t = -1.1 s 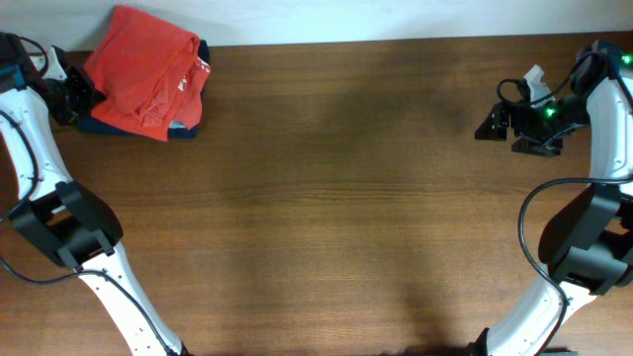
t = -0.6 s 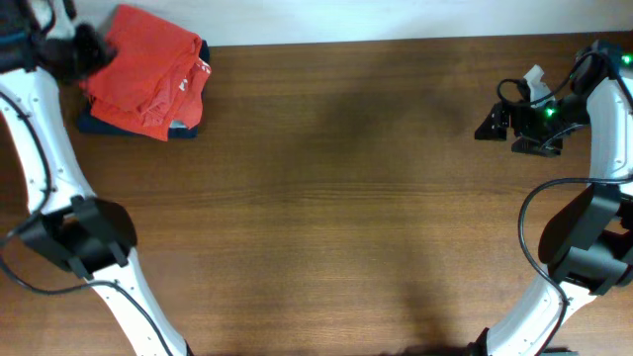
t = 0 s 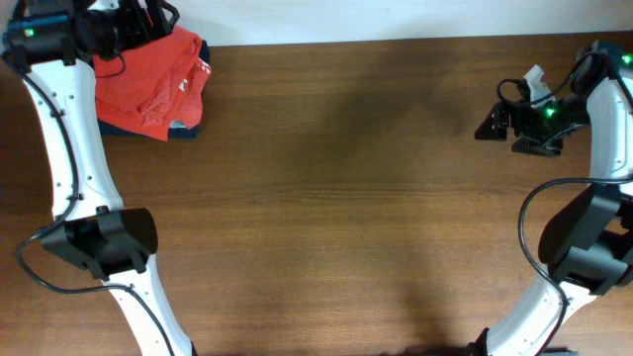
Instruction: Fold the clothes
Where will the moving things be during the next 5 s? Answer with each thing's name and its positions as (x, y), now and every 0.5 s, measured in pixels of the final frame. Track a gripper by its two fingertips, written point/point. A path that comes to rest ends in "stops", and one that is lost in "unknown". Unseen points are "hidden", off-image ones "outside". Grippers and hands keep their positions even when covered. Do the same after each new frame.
robot's right gripper: (476, 136)/(511, 148) (476, 136)/(511, 148) (453, 135)/(488, 142) (399, 145)/(441, 122) (469, 245)/(537, 180) (503, 352)/(582, 295) (440, 254)/(504, 219) (430, 218)/(487, 198) (433, 213)/(487, 201) (430, 220)/(480, 212) (430, 220)/(481, 212)

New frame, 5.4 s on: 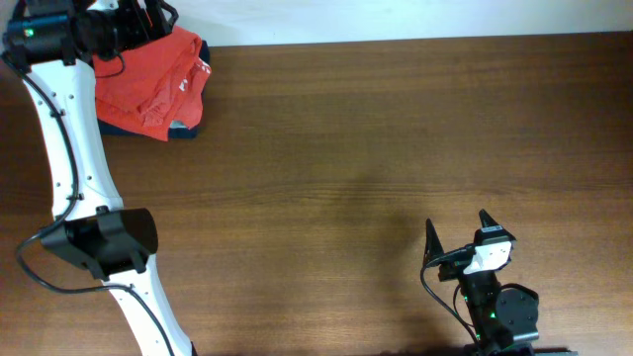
robot's left gripper: (133, 35)/(174, 16) (102, 28)/(152, 8) (99, 136)/(163, 124) (151, 222)/(200, 207) (157, 211)/(204, 203) (161, 222)/(209, 216) (166, 234)/(214, 227) (157, 229)/(209, 224) stops

